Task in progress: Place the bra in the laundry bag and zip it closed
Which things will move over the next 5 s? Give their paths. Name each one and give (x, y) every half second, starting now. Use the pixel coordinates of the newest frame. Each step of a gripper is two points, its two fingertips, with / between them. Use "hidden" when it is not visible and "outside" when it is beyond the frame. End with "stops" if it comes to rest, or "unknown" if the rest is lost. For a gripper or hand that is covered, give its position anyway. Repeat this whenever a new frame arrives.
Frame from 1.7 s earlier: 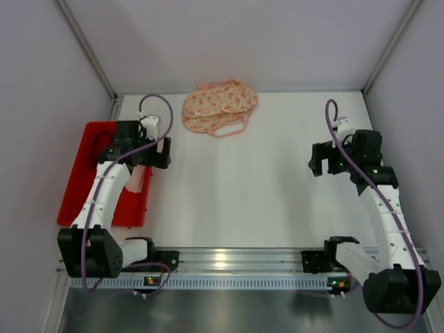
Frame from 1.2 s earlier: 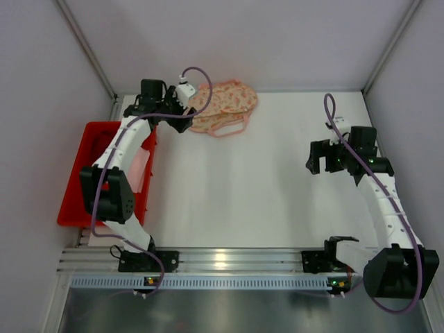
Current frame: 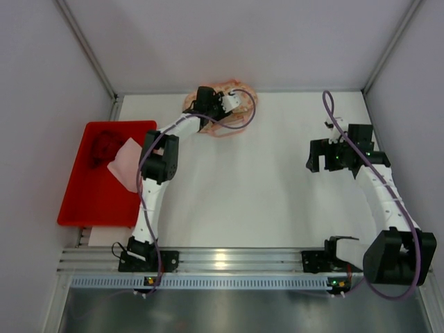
floral mesh laundry bag: (220, 105) (225, 112) (231, 118) (239, 139) (254, 159) (261, 171) (252, 166) (251, 165) (250, 164) stops
robot's left gripper: (217, 104)/(221, 114) (216, 91)/(216, 91) (210, 79)/(210, 79) (235, 127)/(235, 127) (265, 148)/(265, 148) (236, 167)/(239, 166) (238, 144)/(248, 148) (265, 176)/(270, 185) (267, 177)/(267, 177) (268, 156)/(268, 156) (210, 152)/(210, 152)
robot's right gripper: (308, 165)/(330, 162) (308, 166)/(330, 163) (308, 163)/(331, 161) (311, 162)/(334, 160) (328, 149)/(349, 151) (328, 153)/(348, 155) (321, 163)/(338, 169) (339, 166)/(348, 180) (339, 166)/(347, 180) (339, 165)/(346, 179) (317, 161)/(327, 168)

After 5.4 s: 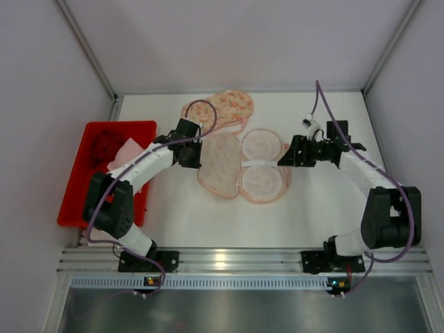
floral mesh laundry bag: (244, 165) (248, 167) (256, 169) (265, 171) stops
pink bra: (130, 164) (130, 164) (130, 165) (130, 166) (130, 165) (130, 166) (130, 167) (130, 167) (129, 162) (134, 149) (157, 118)
robot's left gripper: (196, 166)/(199, 166) (177, 153)/(197, 154) (131, 143)/(153, 138) (118, 150)/(137, 144) (127, 168)/(138, 166) (131, 170)/(139, 174) (137, 180)/(143, 184) (143, 183)/(144, 184) (135, 167)/(135, 167) (120, 123)/(120, 123) (145, 86)/(145, 86)
robot's right gripper: (278, 164)/(289, 164) (266, 175)/(277, 175) (284, 176)/(297, 178) (286, 153)/(306, 150) (277, 140)/(296, 133) (281, 122)/(303, 112) (275, 140)/(294, 131) (272, 148)/(290, 140) (269, 161)/(286, 155) (264, 166)/(280, 161) (261, 151)/(276, 142)

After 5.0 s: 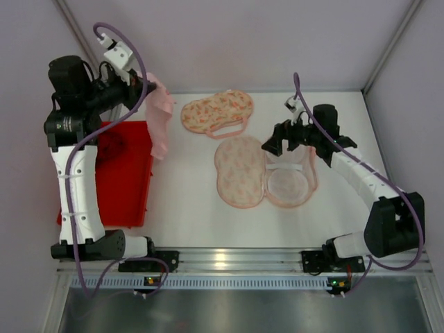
pink bra: (159, 116) (234, 147) (251, 166) (258, 183) (264, 201) (263, 201) (259, 198) (270, 180) (306, 163) (310, 161) (303, 165)
robot's left gripper: (154, 85)/(154, 85) (223, 118)/(223, 118) (258, 135)/(258, 135) (272, 162)/(272, 162) (274, 178)/(274, 178) (273, 185)/(273, 185) (268, 180)/(268, 180) (259, 149)/(260, 165) (247, 129)/(256, 145) (240, 129)/(251, 145) (236, 136)/(247, 151)
robot's right gripper: (261, 146)/(276, 136) (277, 132)/(293, 109) (294, 147)/(310, 123) (295, 149)/(309, 117) (278, 172)/(280, 139) (261, 187)/(258, 155) (257, 176)/(257, 176) (275, 148)/(275, 148) (321, 127)/(321, 127) (338, 146)/(339, 146) (307, 138)/(307, 138)

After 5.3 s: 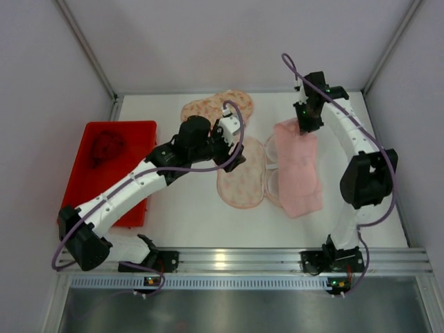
pink bra: (298, 168) (297, 169) (296, 169) (296, 169) (294, 170) (291, 172) stops
robot's left gripper: (234, 145)/(245, 159) (223, 161)/(231, 166) (219, 178)/(225, 181) (218, 181)/(224, 184) (223, 181)/(227, 183) (225, 182)/(228, 184) (224, 183)/(228, 185) (218, 184)/(223, 189) (246, 195)/(244, 204) (278, 227)/(276, 230) (289, 217)/(285, 224)
robot's right gripper: (301, 134)/(305, 133) (312, 143)/(327, 144) (308, 181)/(317, 181) (306, 175)/(319, 176) (306, 177)/(306, 177) (300, 183)/(300, 183) (299, 188)/(299, 188) (302, 175)/(312, 175) (286, 181)/(289, 181) (283, 183)/(287, 184) (282, 182)/(286, 182)

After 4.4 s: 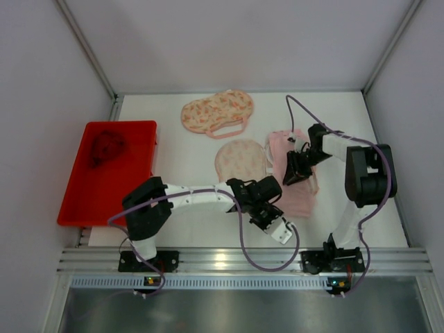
floral mesh laundry bag: (265, 175) (264, 174) (264, 173) (263, 174) (260, 180) (258, 183) stops
pink bra: (290, 174) (289, 173) (289, 173) (288, 174) (284, 182) (282, 187) (282, 187) (281, 187) (280, 187) (280, 189) (277, 193)
robot's left gripper: (275, 227)/(272, 230) (287, 219)/(283, 226) (291, 211)/(286, 220) (286, 215)/(284, 219) (268, 215)/(265, 224) (238, 179)/(241, 184) (231, 172)/(236, 176) (229, 171)/(233, 175) stops
robot's right gripper: (283, 184)/(287, 184) (282, 182)/(286, 182) (282, 182)/(285, 183) (282, 183)/(285, 183) (273, 195)/(278, 195) (289, 142)/(297, 145) (296, 139)/(305, 143) (283, 140)/(285, 141) (278, 134)/(278, 134) (279, 135)/(279, 135) (281, 167)/(281, 168)

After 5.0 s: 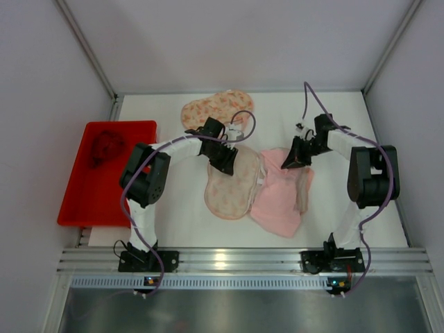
pink bra: (277, 194) (277, 194) (277, 193) (279, 192) (279, 192) (279, 193) (277, 185) stops
robot's left gripper: (228, 171)/(232, 174) (227, 169)/(231, 174) (252, 223)/(247, 229) (262, 225)/(257, 229) (264, 222)/(264, 222) (271, 223)/(271, 223) (264, 195)/(265, 197) (258, 192)/(259, 197) (260, 207)/(258, 216) (260, 204)/(257, 213) (265, 206)/(261, 214)
robot's right gripper: (282, 168)/(282, 168) (280, 169)/(287, 171) (285, 174)/(295, 176) (283, 185)/(287, 185) (276, 197)/(279, 196) (277, 196)/(280, 195) (277, 184)/(282, 184) (281, 176)/(287, 175) (275, 175)/(280, 175) stops

